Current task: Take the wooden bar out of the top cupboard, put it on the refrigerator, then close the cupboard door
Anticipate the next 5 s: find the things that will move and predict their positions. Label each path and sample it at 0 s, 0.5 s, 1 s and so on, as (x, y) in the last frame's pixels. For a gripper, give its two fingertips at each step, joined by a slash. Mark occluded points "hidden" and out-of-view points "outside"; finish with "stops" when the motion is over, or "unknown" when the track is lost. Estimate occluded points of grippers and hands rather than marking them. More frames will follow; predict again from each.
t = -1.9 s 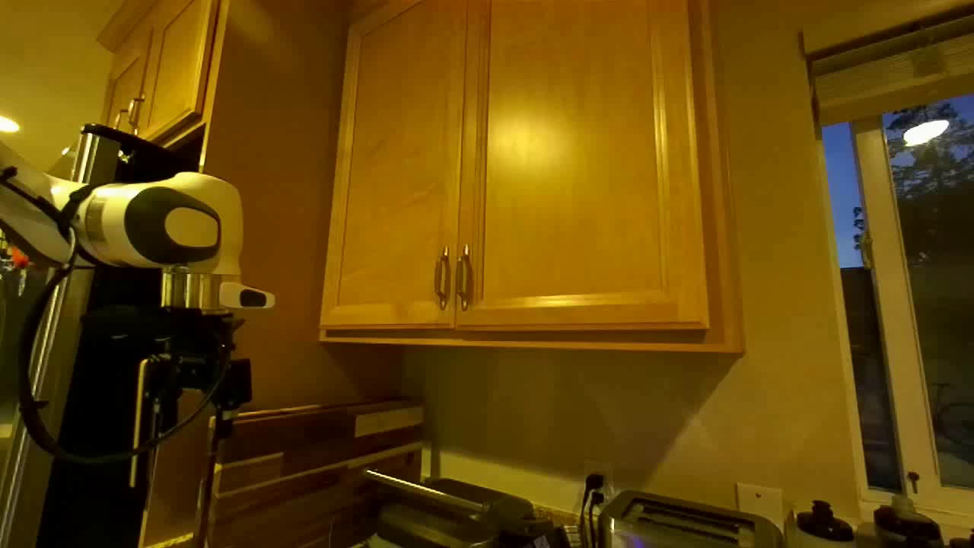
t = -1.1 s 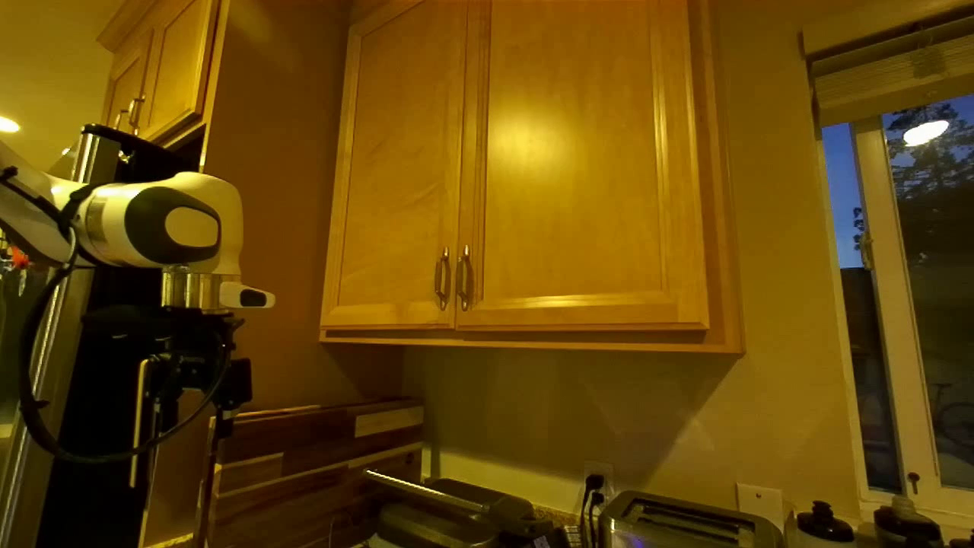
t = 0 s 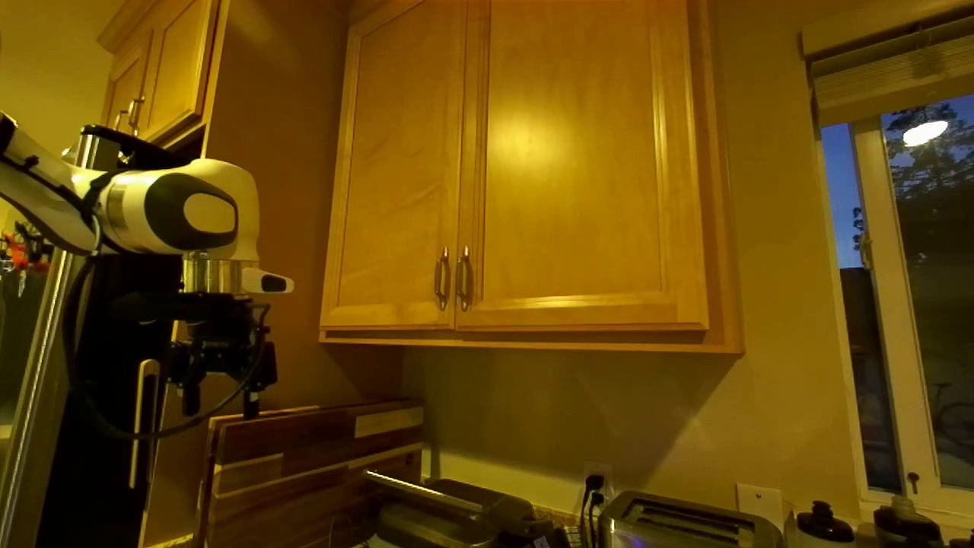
gripper: (249, 415)/(194, 412) (320, 347)/(270, 349) (368, 294)/(324, 301) (369, 296)/(325, 303) (424, 278)/(383, 289) (459, 282)/(421, 292) (478, 270)/(441, 283) (478, 285)/(442, 295) (474, 287)/(455, 292) (466, 288)/(459, 290) (461, 287)/(454, 289)

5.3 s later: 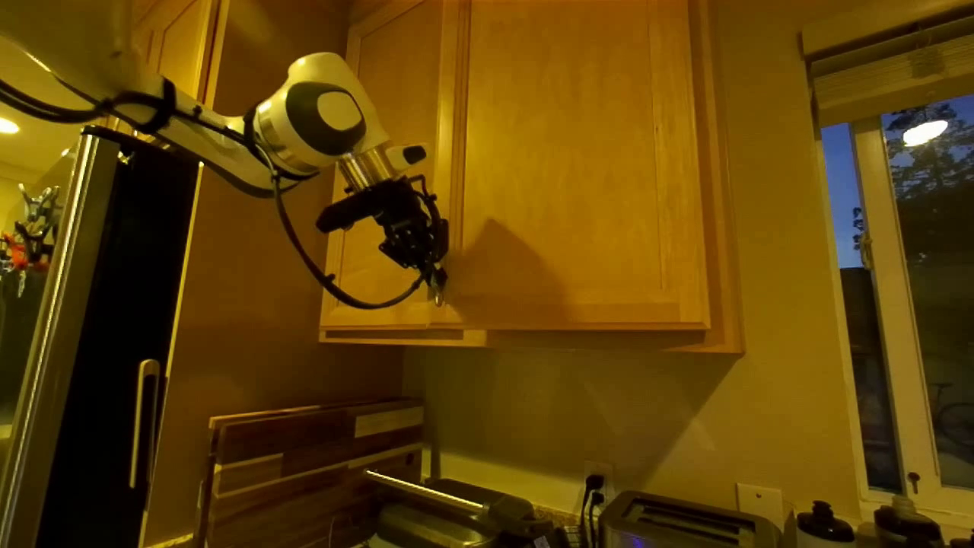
wooden cupboard door with metal handle: (565, 151) (558, 150) (552, 149) (547, 148) (550, 147) (553, 146) (568, 145) (615, 142) (756, 138) (788, 137) (762, 137)
gripper: (444, 280)/(436, 282) (418, 256)/(412, 260) (362, 289)/(339, 301) (303, 296)/(260, 304) (358, 279)/(319, 298) (426, 248)/(390, 289) (454, 203)/(421, 272) (459, 197)/(422, 266) (446, 244)/(405, 276) (443, 275)/(404, 292) (443, 275)/(404, 292)

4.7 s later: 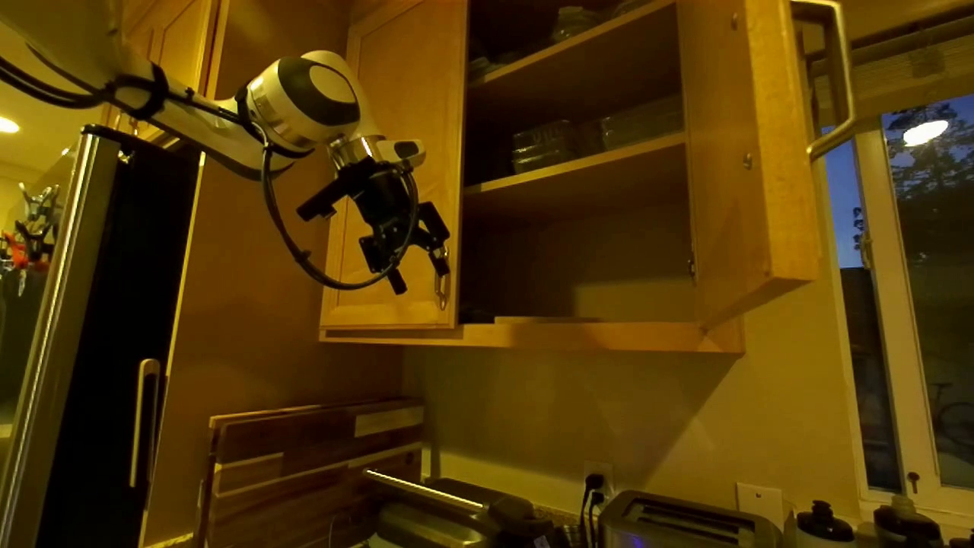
wooden cupboard door with metal handle: (746, 137) (777, 137) (800, 137) (814, 137) stops
gripper: (444, 275)/(404, 291) (448, 278)/(407, 293) (490, 276)/(443, 288) (515, 271)/(467, 285) (519, 272)/(473, 286) (519, 272)/(475, 287) (528, 277)/(489, 292) (526, 294)/(493, 307) (518, 305)/(491, 315) (515, 316)/(491, 324) (511, 325)/(496, 328)

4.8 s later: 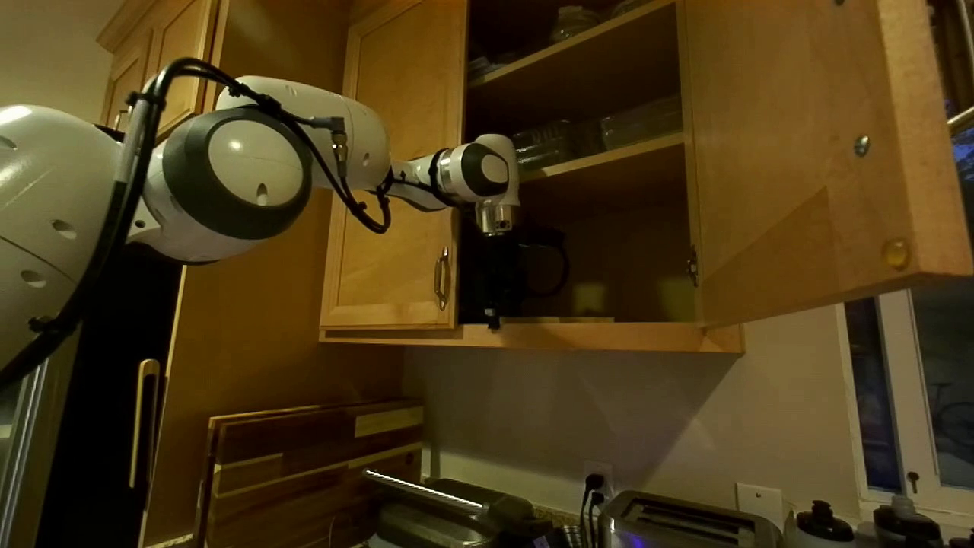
wooden bar-shaped tongs: (552, 320) (552, 315) (554, 316) (556, 317) (558, 318) (561, 318) (562, 316) (556, 309) (546, 297) (544, 300) (552, 300)
gripper: (514, 323)/(494, 329) (510, 318)/(501, 321) (516, 319)/(508, 321) (518, 321)/(507, 325) (524, 314)/(503, 321) (523, 320)/(511, 325) (520, 321)/(513, 324) (520, 301)/(513, 304) (507, 294)/(498, 296) (504, 294)/(496, 296) (524, 296)/(515, 300)

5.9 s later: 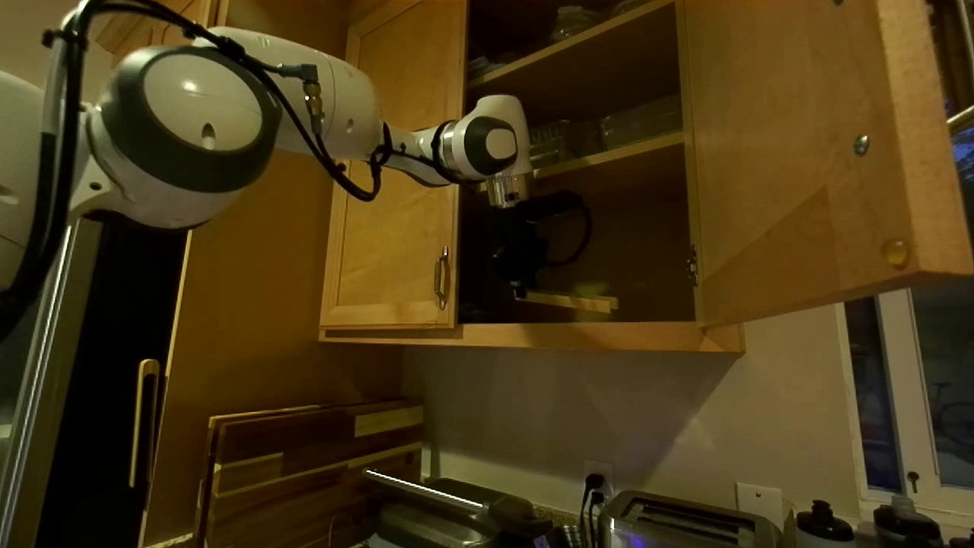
wooden bar-shaped tongs: (566, 301) (537, 290) (493, 288) (453, 297) (438, 305) (384, 317) (304, 314) (270, 316) (258, 318) (225, 324) (168, 326)
gripper: (531, 293)/(522, 298) (513, 281)/(503, 285) (464, 269)/(453, 274) (418, 277)/(405, 281) (416, 279)/(403, 283) (363, 288)/(349, 290) (291, 274)/(276, 273) (255, 273)/(240, 272) (256, 274)/(241, 273) (223, 281)/(208, 279) (171, 273)/(154, 269)

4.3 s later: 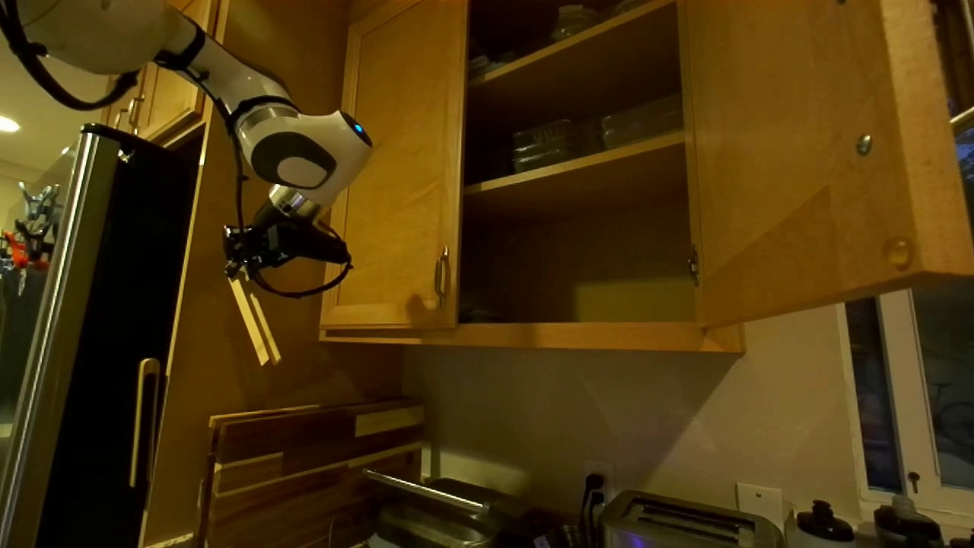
wooden bar-shaped tongs: (254, 320) (193, 327) (148, 325) (129, 323) (128, 325) (127, 327) (118, 326) (106, 322) stops
gripper: (246, 277)/(231, 275) (191, 281)/(174, 278) (160, 266)/(143, 262) (150, 262)/(133, 257) (165, 273)/(148, 269) (153, 279)/(136, 275) (151, 280)/(128, 275) (150, 285)/(99, 276) (175, 305)/(118, 294) (207, 338)/(145, 325) (272, 330)/(207, 322)

